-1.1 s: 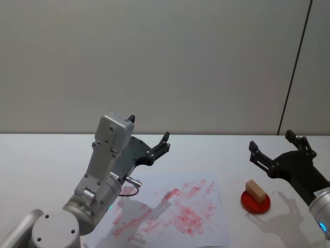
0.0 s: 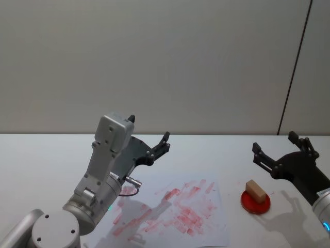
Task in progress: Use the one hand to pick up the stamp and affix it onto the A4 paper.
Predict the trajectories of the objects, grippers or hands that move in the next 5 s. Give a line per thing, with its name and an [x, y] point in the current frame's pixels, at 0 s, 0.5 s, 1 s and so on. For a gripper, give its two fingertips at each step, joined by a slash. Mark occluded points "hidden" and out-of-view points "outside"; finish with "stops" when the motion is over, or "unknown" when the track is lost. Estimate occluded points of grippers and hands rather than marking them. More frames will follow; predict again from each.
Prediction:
wooden block stamp: [256, 192] [256, 192] [256, 192] [256, 192] [256, 192] [256, 192] [256, 191] [248, 187] [233, 181] [221, 188] [212, 200]
robot's right gripper: [256, 147]/[290, 136] [267, 159]/[299, 147] [264, 177]/[295, 162] [255, 187]/[283, 172] [247, 191]/[274, 176] [243, 193]/[266, 179] [247, 191]/[257, 184] [247, 184]/[253, 181] [228, 177]/[234, 173] [211, 186]/[217, 181] [204, 200]/[210, 195]

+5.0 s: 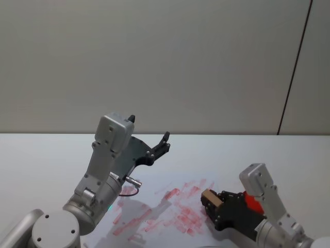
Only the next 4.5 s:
wooden block stamp: [212, 200] [211, 208] [211, 209] [214, 199] [234, 177] [249, 178] [257, 186] [259, 188] [256, 189] [254, 192]
robot's right gripper: [204, 200]/[210, 195] [204, 207]/[209, 202] [204, 210]/[209, 205] [207, 198]/[213, 194] [227, 171]/[233, 167] [241, 175]/[248, 171] [250, 185]/[256, 181] [253, 184]/[259, 180] [249, 186]/[255, 183] [243, 190]/[257, 181]

